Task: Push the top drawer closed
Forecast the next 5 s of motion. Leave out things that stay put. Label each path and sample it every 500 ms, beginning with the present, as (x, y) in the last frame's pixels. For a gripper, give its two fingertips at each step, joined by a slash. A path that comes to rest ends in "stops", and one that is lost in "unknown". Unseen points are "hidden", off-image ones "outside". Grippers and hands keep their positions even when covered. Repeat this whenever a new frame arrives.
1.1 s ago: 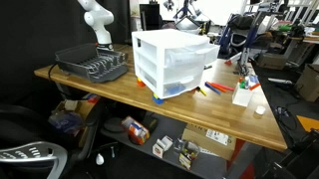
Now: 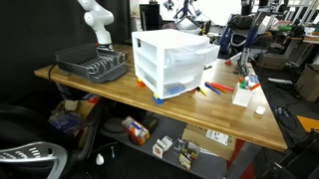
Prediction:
translucent white plastic drawer: (184, 52) (184, 52) (184, 52) (184, 52) (184, 52) (184, 52) (184, 52) (183, 52) (180, 50) (176, 48) (173, 47)
gripper: (262, 6)/(247, 15) (240, 37)/(233, 49) (239, 41)/(238, 56) (238, 48)/(239, 67) (233, 56)/(233, 71) (218, 62)/(218, 64) (209, 61)/(209, 61) (203, 60)/(203, 60) (200, 59)/(200, 59) (195, 55)/(195, 55) (192, 55)/(192, 55)

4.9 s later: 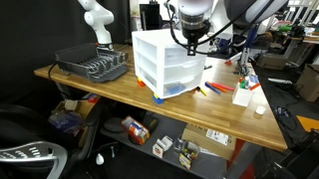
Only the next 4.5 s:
gripper: (192, 55)/(192, 55) (192, 54)/(192, 54) (192, 54)/(192, 54) (198, 52)/(197, 61) (225, 40)/(226, 56) (240, 49)/(244, 63) (256, 54)/(266, 67) stops

